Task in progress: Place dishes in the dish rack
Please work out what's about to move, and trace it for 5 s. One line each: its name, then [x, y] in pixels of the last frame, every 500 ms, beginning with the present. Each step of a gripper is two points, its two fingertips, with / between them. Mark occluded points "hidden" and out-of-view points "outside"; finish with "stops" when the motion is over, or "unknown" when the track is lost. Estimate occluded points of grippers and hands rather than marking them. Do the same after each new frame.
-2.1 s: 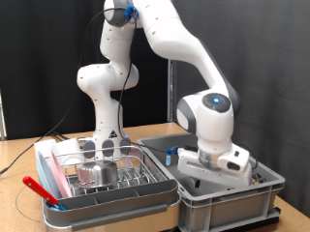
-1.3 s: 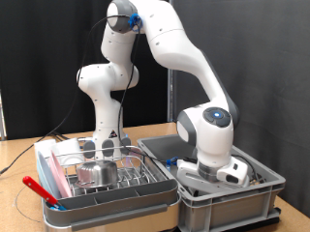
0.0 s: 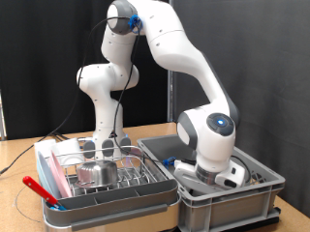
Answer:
robot gripper: [189, 195]/[220, 205] [197, 200]/[229, 205] [199, 203]/[232, 205] [198, 202]/[230, 205] [193, 200]/[225, 204] [202, 201]/[214, 203] [205, 201]/[212, 202] [207, 200]/[211, 201] [212, 192]/[216, 193] [213, 192]/[221, 192] [205, 194]/[226, 195]

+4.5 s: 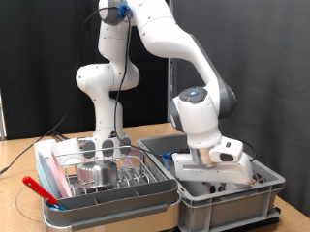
robot gripper: [213, 192]/[221, 192] [205, 194]/[226, 195] [199, 196]/[231, 197] [206, 197]/[238, 196] [212, 198]/[245, 195] [212, 200]/[244, 197] [207, 201]/[239, 200] [202, 203]/[234, 203] [202, 204]/[234, 204] [208, 204]/[230, 205] [217, 204]/[224, 205]

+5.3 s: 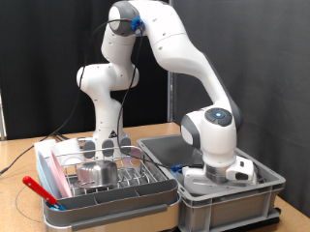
robot gripper: [219, 204]/[223, 205] [229, 190]/[233, 190] [231, 177]/[234, 177] [216, 181]/[232, 183] [206, 187]/[232, 190] [201, 196]/[231, 201] [200, 200]/[230, 206] [209, 202]/[219, 203] [212, 202]/[216, 203] [215, 199]/[218, 200] [221, 179]/[227, 180]

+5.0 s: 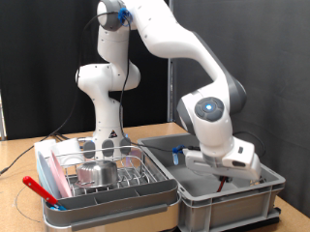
reddish-brown wooden spoon: [222, 182] [215, 164] [207, 149] [201, 123] [191, 119] [168, 122] [146, 131] [150, 136] [150, 149] [150, 154] [149, 162]
robot gripper: [221, 179]/[227, 180] [217, 155]/[222, 156] [206, 140]/[212, 141] [199, 111]/[204, 112] [190, 107]/[196, 107] [168, 109]/[174, 109] [148, 116]/[154, 117] [149, 119]/[155, 120] [151, 135]/[156, 135] [151, 141]/[156, 141] [149, 150]/[155, 151]

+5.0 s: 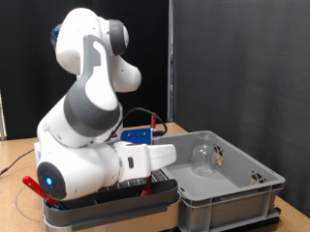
reddish-brown wooden spoon: [149, 162] [149, 170] [166, 180] [171, 183] stops
robot gripper: [149, 150]/[155, 151] [149, 158]/[155, 159] [145, 158]/[159, 159] [153, 152]/[186, 148] [165, 136]/[201, 127] [171, 127]/[207, 118] [177, 118]/[210, 108] [183, 110]/[214, 99] [187, 105]/[216, 95] [187, 105]/[216, 97] [184, 107]/[212, 98]

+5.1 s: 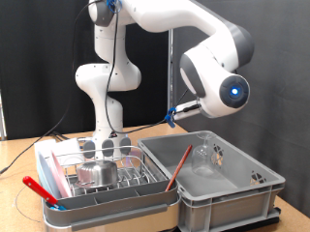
reddish-brown wooden spoon: [171, 183] [171, 183] [171, 183] [171, 183] [171, 183] [171, 183] [164, 179] [164, 179] [168, 181] [171, 183] [171, 183]
robot gripper: [184, 108]/[211, 98] [187, 124]/[214, 116] [186, 130]/[214, 123] [186, 136]/[213, 131] [188, 136]/[218, 132] [186, 136]/[216, 133] [185, 140]/[215, 139] [184, 144]/[214, 144] [189, 148]/[219, 147] [191, 148]/[221, 147] [191, 146]/[221, 146]

